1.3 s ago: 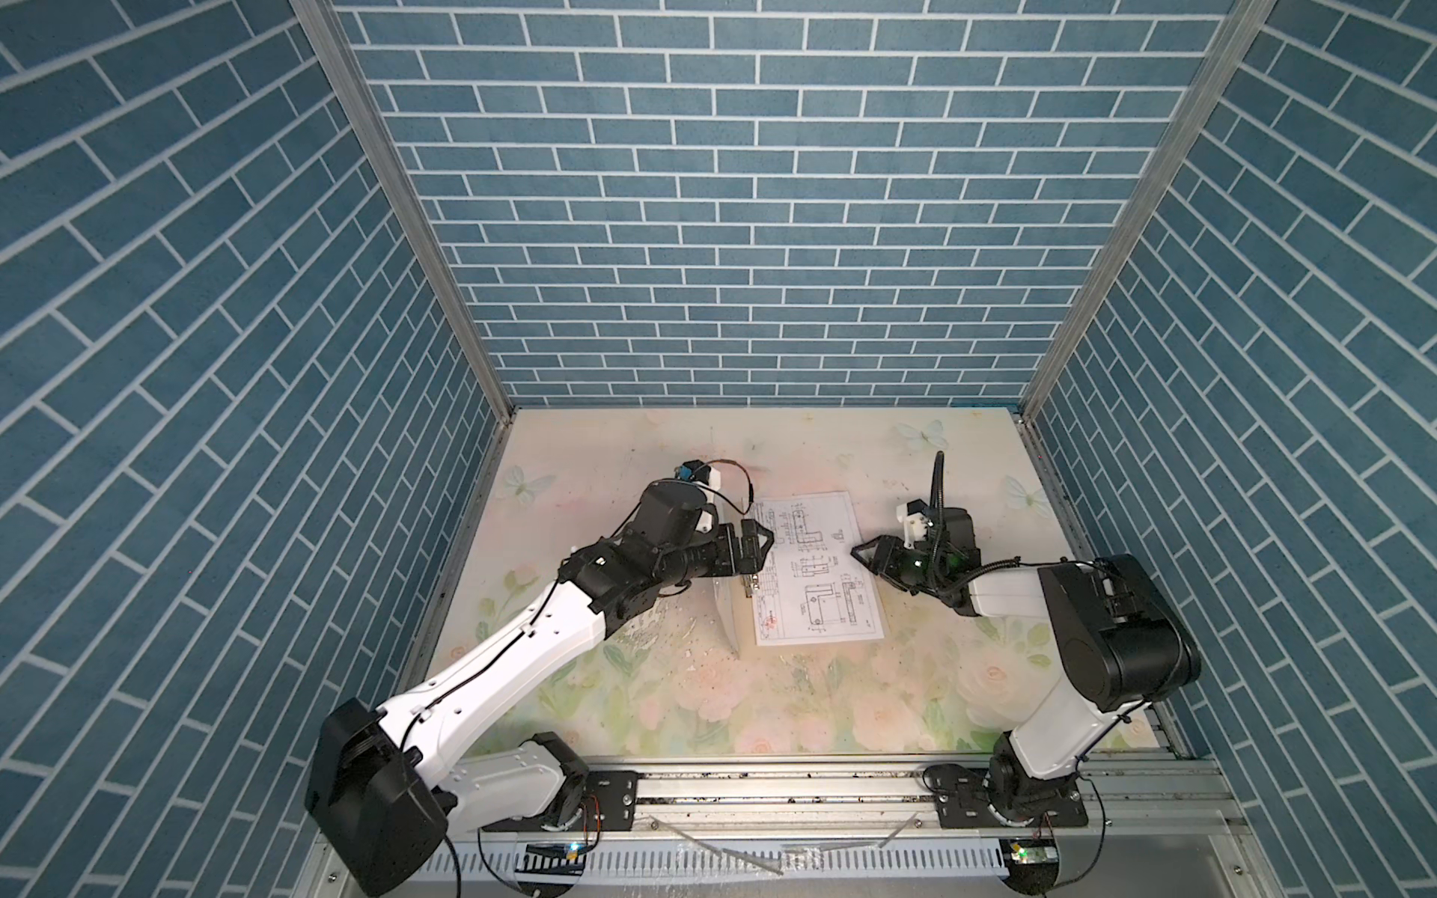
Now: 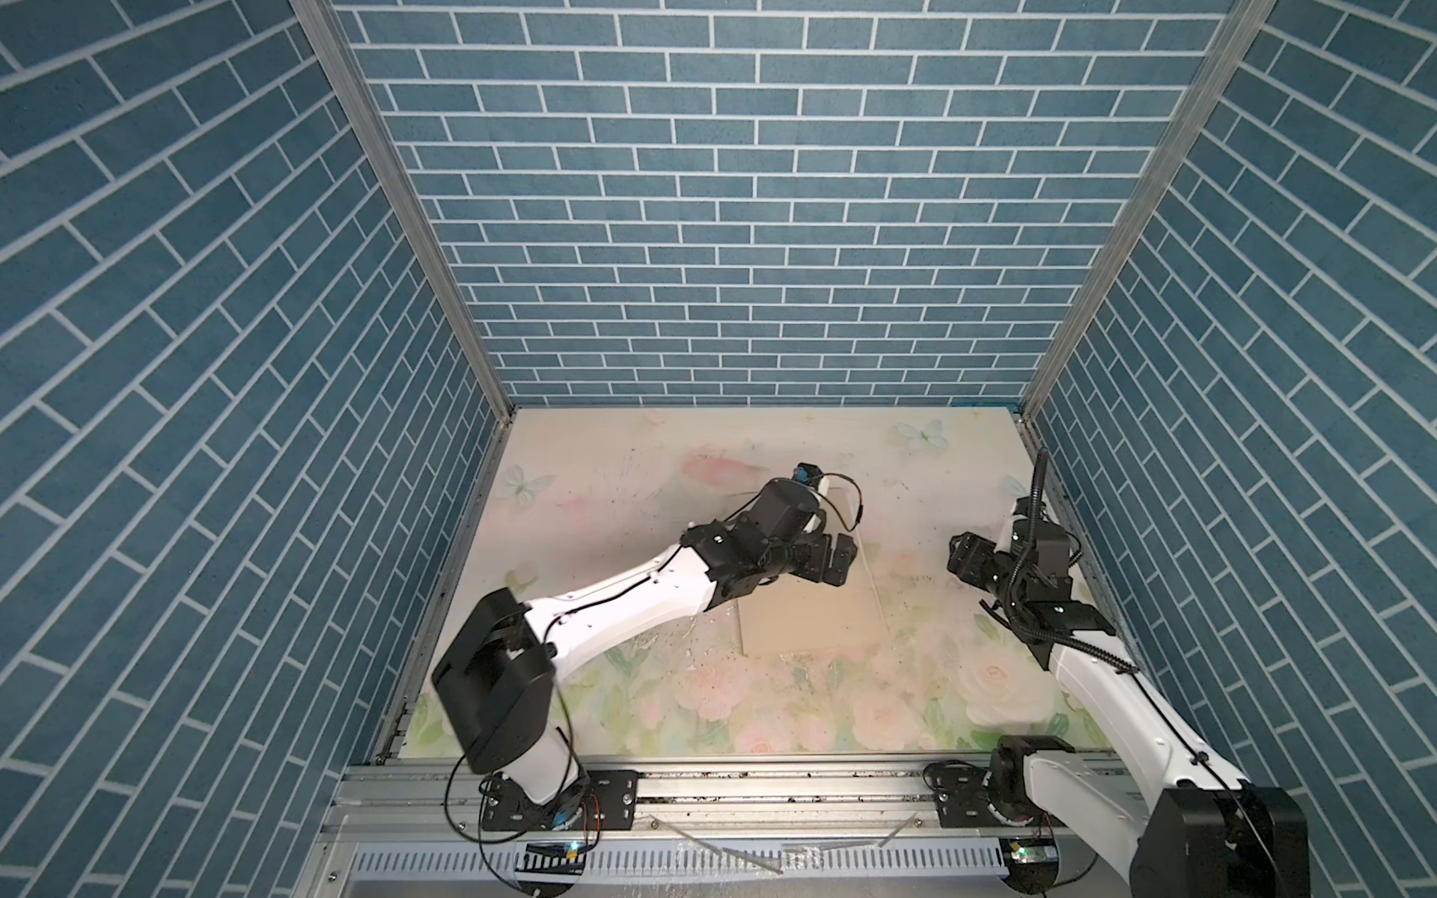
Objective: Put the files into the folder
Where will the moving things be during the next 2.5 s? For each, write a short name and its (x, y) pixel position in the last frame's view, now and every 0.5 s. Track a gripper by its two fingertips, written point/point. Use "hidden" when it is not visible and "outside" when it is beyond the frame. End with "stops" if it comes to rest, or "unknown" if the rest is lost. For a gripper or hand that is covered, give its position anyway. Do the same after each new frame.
robot's left gripper: (799, 535)/(854, 551) (669, 531)/(727, 543) (614, 538)/(675, 545) (543, 534)/(604, 534) (544, 533)/(601, 535) (553, 541)/(608, 538)

